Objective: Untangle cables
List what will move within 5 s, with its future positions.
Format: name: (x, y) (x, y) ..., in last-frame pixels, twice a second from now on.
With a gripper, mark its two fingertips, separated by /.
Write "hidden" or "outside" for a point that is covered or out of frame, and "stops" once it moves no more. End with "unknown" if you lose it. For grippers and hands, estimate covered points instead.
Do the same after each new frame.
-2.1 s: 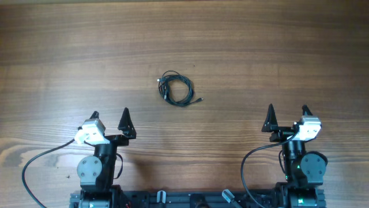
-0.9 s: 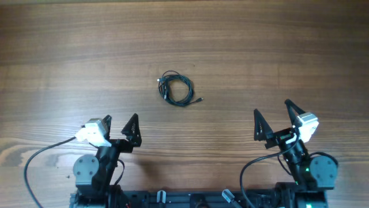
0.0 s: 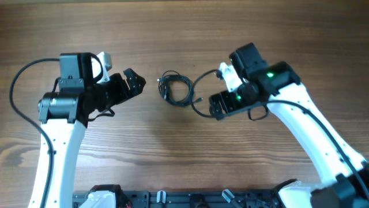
thick black cable: (176, 90) (176, 90) (176, 90) (172, 91) (169, 81) (174, 62) (176, 76) (180, 76) (193, 75) (206, 101) (203, 98)
thin black cable: (177, 91) (177, 91) (177, 91) (173, 93) (169, 85) (173, 69) (179, 84) (178, 82) (178, 82) (190, 113) (191, 116)
black USB cable: (176, 89) (176, 89) (176, 89) (172, 90) (169, 82) (173, 66) (178, 80) (178, 78) (181, 78) (193, 105) (193, 107)
robot's left gripper: (121, 94)/(144, 81) (123, 98)/(147, 85) (123, 99)/(146, 86) (123, 99)/(146, 87) (130, 102)/(152, 89) (132, 98)/(153, 86) (166, 79)/(194, 86) (172, 77)/(173, 77) (138, 81)/(138, 81) (90, 90)/(102, 77) (102, 96)/(118, 84)
robot's right gripper: (210, 111)/(236, 101) (177, 99)/(194, 85) (163, 107)/(173, 96) (175, 109)/(175, 109) (190, 68)/(190, 68) (175, 51)/(175, 50) (164, 69)/(164, 69) (186, 71)/(186, 71) (251, 66)/(252, 66) (281, 66)/(281, 66) (191, 99)/(211, 88)

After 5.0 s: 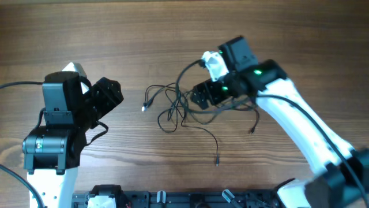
thick black cable: (203, 98) (198, 87) (180, 46) (174, 97) (173, 109) (173, 109) (175, 110) (178, 78) (180, 38) (186, 20) (340, 58)
thin black cable: (191, 116) (189, 104) (178, 61) (171, 104) (170, 116) (170, 116) (171, 116) (175, 100) (180, 78) (184, 98) (184, 98)
black USB cable: (193, 107) (190, 97) (178, 57) (180, 99) (177, 105) (176, 104) (177, 104) (170, 82) (161, 55) (163, 60) (163, 60)
robot's left gripper: (102, 96)/(118, 84) (102, 100)/(118, 88) (102, 102)/(119, 89) (102, 103)/(119, 90) (101, 105)/(122, 89) (100, 104)/(123, 88) (102, 104)/(124, 87) (102, 106)/(125, 89) (125, 105)/(146, 95) (138, 106)/(162, 99) (136, 111)/(161, 105)
robot's right gripper: (191, 99)/(211, 88) (163, 115)/(172, 109) (168, 25)/(168, 25) (182, 77)/(209, 62) (192, 117)/(212, 109) (184, 129)/(191, 109) (189, 122)/(189, 121) (164, 51)/(164, 51) outside outside outside

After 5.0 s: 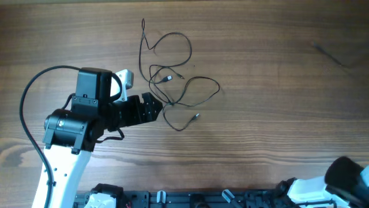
thick black cable: (340, 58) (355, 99) (355, 110) (356, 109) (359, 108) stops
thin black cable: (184, 98) (184, 98) (184, 98) (184, 98) (184, 98) (184, 98) (184, 98) (184, 98) (184, 98) (184, 98) (174, 98)
robot's left gripper: (136, 111)/(161, 105) (135, 112)/(161, 106) (135, 113)/(161, 107) (135, 113)/(162, 108) (135, 113)/(162, 107) (135, 113)/(162, 107) (137, 111)/(163, 105) (134, 105)/(161, 99) (90, 111)/(115, 93) (91, 113)/(115, 95) (91, 115)/(116, 97)
robot's right gripper: outside outside outside (334, 106)/(346, 121) (358, 101)/(365, 115) outside outside (284, 61)/(303, 76) (178, 89)/(203, 77) (194, 89)/(211, 109) (193, 91)/(194, 91)

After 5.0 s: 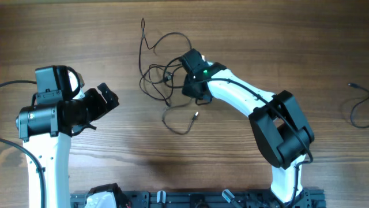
thin black cable: (174, 98) (214, 28) hidden (366, 92) stops
robot's left gripper: (91, 115)/(116, 97) (91, 117)/(116, 98) (91, 118)/(116, 100) (92, 120)/(117, 102) (92, 119)/(117, 100) (98, 113)/(120, 97) (98, 114)/(121, 97) (123, 81)/(144, 72) (126, 89)/(144, 78) (148, 121)/(174, 123) (152, 124)/(178, 128)
robot's right gripper: (193, 91)/(194, 91) outside outside outside (333, 25)/(333, 50) (174, 87)/(185, 63) (174, 49)/(199, 46) (193, 75)/(217, 72) (181, 61)/(204, 54) (180, 42)/(203, 33) (174, 63)/(195, 54)

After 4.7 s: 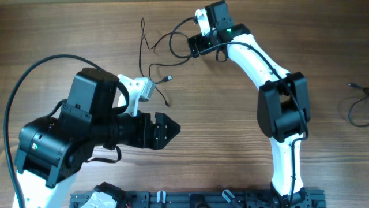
black USB cable: (163, 60) (163, 60) (162, 60) (161, 60) (160, 60) (159, 61) (173, 61) (208, 63) (244, 64) (248, 70) (243, 77)
robot's left gripper: (153, 124)/(179, 129) (151, 124)/(178, 128) (151, 124)/(178, 128) (151, 124)/(178, 128) (151, 124)/(178, 128) (151, 124)/(178, 129) (151, 123)/(178, 128) (151, 122)/(179, 127) (152, 118)/(180, 123) (151, 104)/(178, 115) (210, 65)/(228, 91)
robot's right gripper: (190, 47)/(212, 36) (179, 60)/(190, 57) (188, 67)/(188, 67) (157, 81)/(171, 75) (146, 74)/(160, 69) (137, 68)/(153, 65) (137, 85)/(140, 84) (237, 75)/(237, 75) (300, 56)/(300, 56) (285, 74)/(286, 74) (292, 86)/(292, 86)

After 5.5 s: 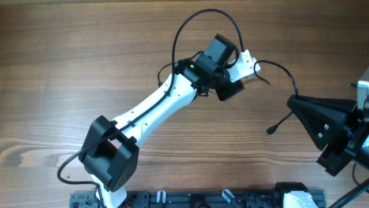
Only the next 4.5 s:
black USB cable: (239, 84) (202, 84) (179, 98) (163, 121) (151, 132) (154, 123) (206, 92) (274, 61) (356, 87) (358, 102)
robot's left gripper: (242, 81)/(244, 87) (214, 65)/(214, 65) (181, 83)/(181, 83) (158, 76)/(158, 76) (151, 67)/(151, 67) (151, 67)/(151, 67) (125, 44)/(168, 88) (145, 57)/(178, 90) (169, 58)/(195, 88) (170, 67)/(195, 96)
robot's right gripper: (289, 100)/(289, 99) (318, 70)/(363, 74) (223, 88)/(234, 56) (189, 102)/(185, 62) (156, 112)/(142, 75) (121, 82)/(120, 82) (219, 16)/(219, 16) outside outside outside

